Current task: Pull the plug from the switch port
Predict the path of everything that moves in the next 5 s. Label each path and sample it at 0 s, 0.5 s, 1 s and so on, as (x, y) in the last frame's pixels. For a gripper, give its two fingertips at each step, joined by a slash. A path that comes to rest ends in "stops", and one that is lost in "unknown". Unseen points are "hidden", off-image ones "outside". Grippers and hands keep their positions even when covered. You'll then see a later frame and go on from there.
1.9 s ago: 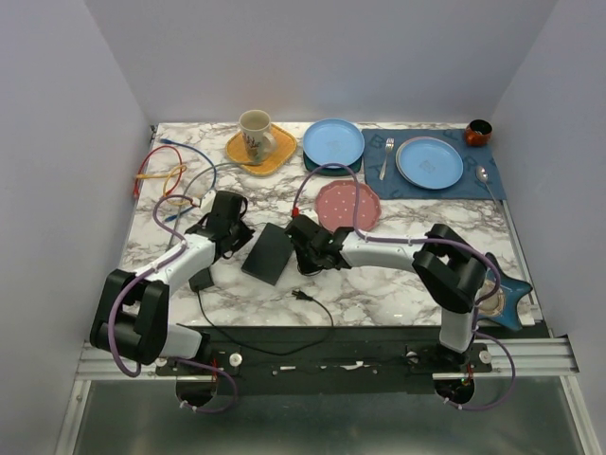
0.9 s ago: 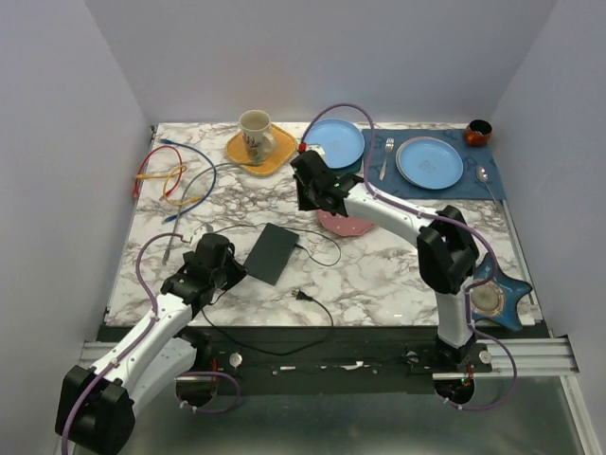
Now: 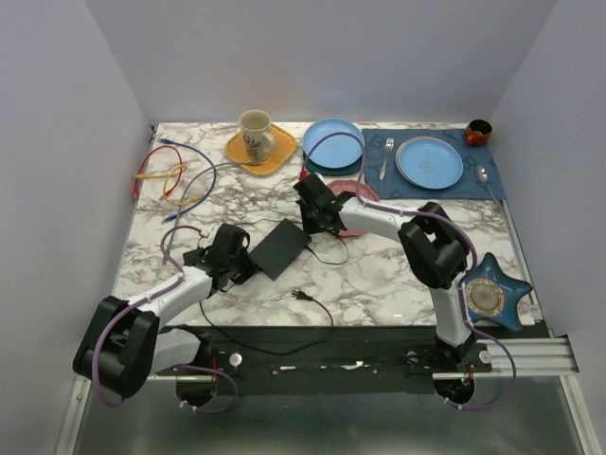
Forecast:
robot's left gripper: (259, 269)/(259, 269) (254, 261)/(254, 261) (240, 240)/(254, 230) (272, 243)/(273, 242) (275, 244)/(275, 243) (275, 245)/(276, 244) (279, 254)/(279, 253) (295, 267)/(295, 267) (300, 265)/(300, 265) (300, 265)/(300, 265) (296, 262)/(296, 262)
robot's right gripper: (306, 232)/(306, 232) (314, 246)/(314, 246) (318, 242)/(328, 240) (304, 268)/(316, 263) (305, 269)/(316, 264) (307, 261)/(312, 258) (309, 258)/(310, 258) (309, 260)/(310, 259) (309, 262)/(310, 261) (306, 266)/(307, 266) (302, 280)/(302, 280)

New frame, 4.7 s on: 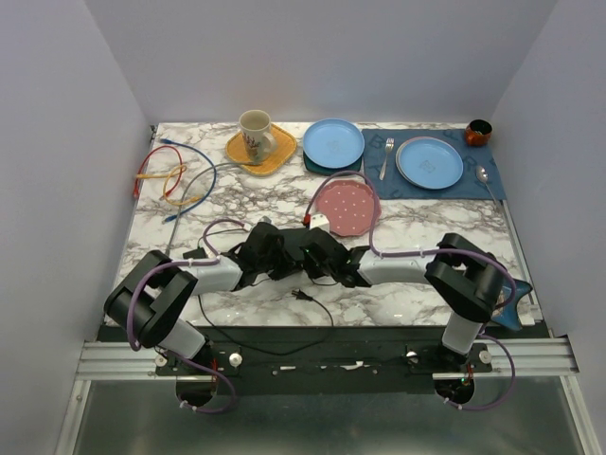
thin black cable with plug: (272, 244) (268, 243) (265, 240) (261, 229) (264, 225) (264, 224) (259, 220) (240, 207) (217, 202) (229, 222) (241, 224)
robot's left gripper: (299, 265)/(299, 265) (295, 260)/(295, 260) (263, 244)/(284, 230) (260, 240)/(282, 228) (277, 224)/(296, 223) (280, 220)/(302, 221) (292, 224)/(292, 224) (216, 173)/(216, 173) (123, 191)/(131, 168) (162, 202)/(173, 177) (245, 238)/(245, 238)
robot's right gripper: (306, 268)/(307, 267) (297, 291)/(297, 290) (313, 263)/(314, 263) (309, 201)/(310, 200) (294, 189)/(294, 189) (281, 202)/(282, 202) (277, 206)/(288, 207) (317, 203)/(333, 205) (330, 239)/(345, 240) (328, 244)/(340, 244) (328, 246)/(328, 246)

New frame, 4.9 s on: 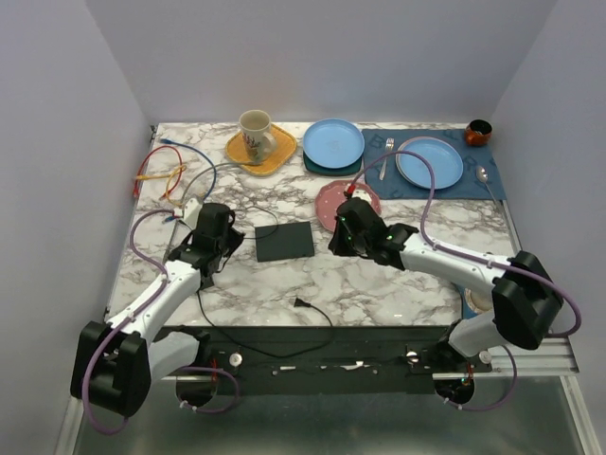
black network switch: (284, 241) (284, 241) (284, 241) (284, 241) (284, 241) (284, 241) (284, 241) (286, 241) (291, 242) (309, 256) (325, 265)
thin black cable with plug: (241, 224) (241, 224) (231, 217) (221, 210) (216, 201) (215, 195) stops
robot's left gripper: (240, 233)/(240, 233) (239, 254)/(258, 234) (243, 250)/(255, 231) (224, 226)/(224, 226) (165, 177)/(170, 148) (198, 200)/(212, 174) (238, 241)/(238, 241) (244, 247)/(244, 247) (259, 244)/(259, 244) (282, 258)/(282, 258) (295, 266)/(295, 266)
robot's right gripper: (331, 246)/(331, 246) (326, 247)/(328, 247) (329, 245)/(330, 245) (333, 248)/(334, 248) (333, 249)/(335, 249) (333, 248)/(334, 249) (328, 251)/(328, 251) (321, 236)/(321, 236) (319, 244)/(319, 244) (342, 264)/(342, 264) (355, 270)/(355, 270)

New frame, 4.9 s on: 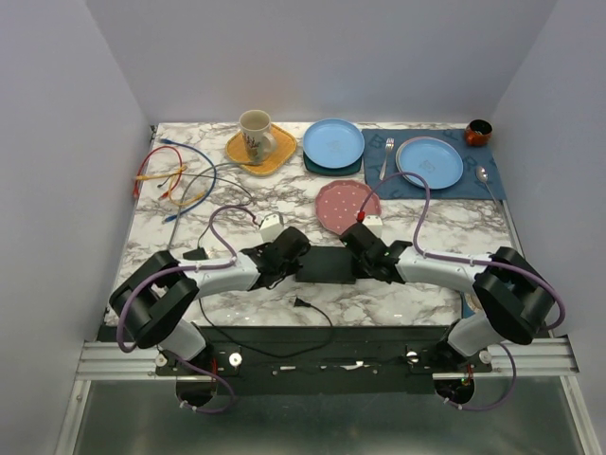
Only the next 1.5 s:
robot's left gripper: (295, 264)/(295, 264) (270, 267)/(295, 255) (262, 250)/(292, 242) (266, 253)/(295, 249)
robot's right gripper: (355, 270)/(355, 270) (355, 254)/(359, 255) (363, 237)/(384, 235) (354, 251)/(379, 245)

